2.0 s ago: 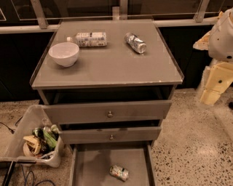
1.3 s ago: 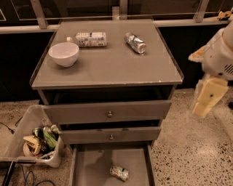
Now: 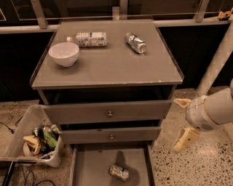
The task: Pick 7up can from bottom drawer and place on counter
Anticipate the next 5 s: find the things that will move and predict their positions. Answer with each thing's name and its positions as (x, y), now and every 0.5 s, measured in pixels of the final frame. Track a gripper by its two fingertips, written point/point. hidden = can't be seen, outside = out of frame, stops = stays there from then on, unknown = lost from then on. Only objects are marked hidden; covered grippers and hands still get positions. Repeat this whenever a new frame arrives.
robot gripper: (174, 100)/(174, 151) (169, 114)/(168, 162) (164, 127)/(161, 173) (160, 137)/(156, 181) (158, 141)/(153, 183) (150, 143)/(146, 182) (142, 146)/(138, 183) (137, 149)/(133, 185) (132, 152)/(128, 185) (130, 155)/(123, 185) (129, 156)/(120, 185)

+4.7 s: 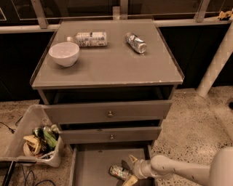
7up can: (119, 173) (119, 173) (119, 173) (119, 173) (119, 173) (119, 173) (118, 173) (118, 173) (119, 171) (122, 166) (127, 162)
robot gripper: (129, 155)/(122, 185) (129, 156)/(119, 185) (129, 157)/(117, 185) (127, 160)/(114, 185) (126, 161)/(113, 185) (125, 163)/(113, 185) (123, 166)/(114, 182) (122, 167)/(114, 180) (122, 165)/(116, 178) (124, 160)/(120, 173) (129, 155)/(126, 169)

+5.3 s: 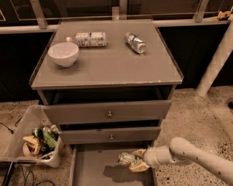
7up can: (129, 160) (129, 161) (125, 156) (124, 149) (128, 143) (134, 134) (144, 119) (152, 107) (155, 104) (150, 91) (143, 70)
robot gripper: (132, 153)/(129, 169) (133, 153)/(129, 170) (129, 148)/(124, 165) (128, 141)/(122, 159) (132, 136)/(126, 154) (139, 125)/(132, 146) (149, 109)/(141, 132) (158, 99)/(149, 119) (162, 95)/(151, 115) (157, 82)/(147, 102) (149, 62)/(141, 81)

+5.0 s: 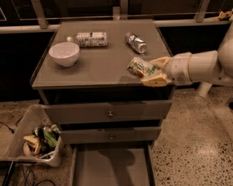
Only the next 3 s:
7up can: (143, 70) (130, 59) (124, 54) (122, 54) (119, 53) (119, 54) (121, 53)
robot gripper: (149, 62)/(141, 81) (137, 51)/(129, 66) (130, 48)/(122, 61) (127, 47)/(118, 60) (123, 47)/(115, 60) (124, 48)/(115, 60) (128, 46)/(116, 64)

